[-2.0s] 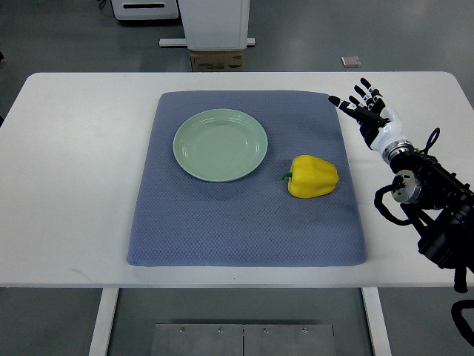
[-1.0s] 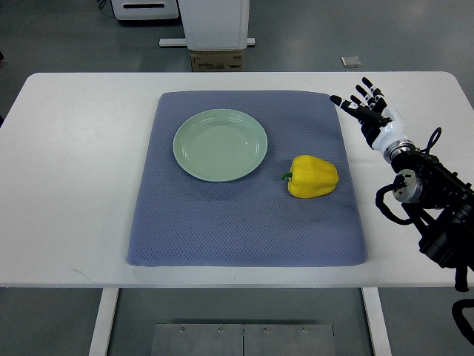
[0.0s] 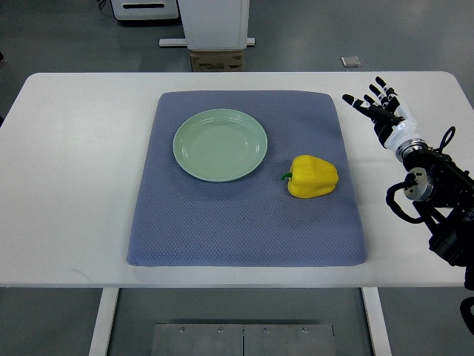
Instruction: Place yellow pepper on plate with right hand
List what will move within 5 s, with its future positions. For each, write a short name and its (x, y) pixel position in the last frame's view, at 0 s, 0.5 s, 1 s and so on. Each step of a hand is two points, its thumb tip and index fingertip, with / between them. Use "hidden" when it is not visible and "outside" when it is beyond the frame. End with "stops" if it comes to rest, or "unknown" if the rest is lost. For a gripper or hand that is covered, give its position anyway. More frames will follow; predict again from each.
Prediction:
yellow bell pepper: (312, 177) (312, 177) (312, 177) (312, 177) (312, 177) (312, 177) (312, 177) (312, 177) (310, 176) (309, 148) (275, 116)
right robot hand: (344, 96)/(377, 78) (338, 94)/(368, 67) (328, 112)/(346, 63) (317, 149)/(318, 85) (313, 169)/(304, 106) (309, 190)/(289, 128) (306, 201)/(282, 144) (306, 201)/(284, 154) (303, 199)/(285, 159) (300, 171)/(286, 129) (264, 138)/(254, 96)

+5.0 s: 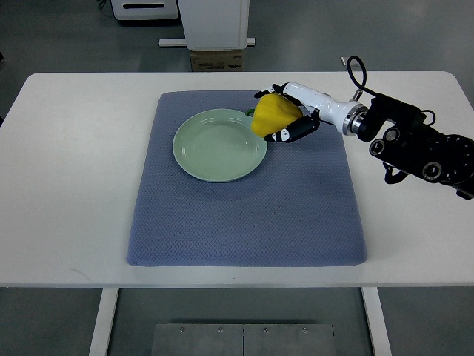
yellow bell pepper: (276, 116) (234, 113) (229, 115) (228, 126) (234, 144) (243, 138) stops
right robot hand: (265, 138)/(255, 96) (224, 136)/(214, 93) (218, 137)/(209, 95) (218, 149)/(207, 107) (223, 167)/(213, 126) (228, 169)/(215, 106) (222, 154)/(216, 89) (255, 127)/(265, 72) (288, 101)/(315, 57) (323, 87)/(355, 60) (334, 88)/(368, 67)

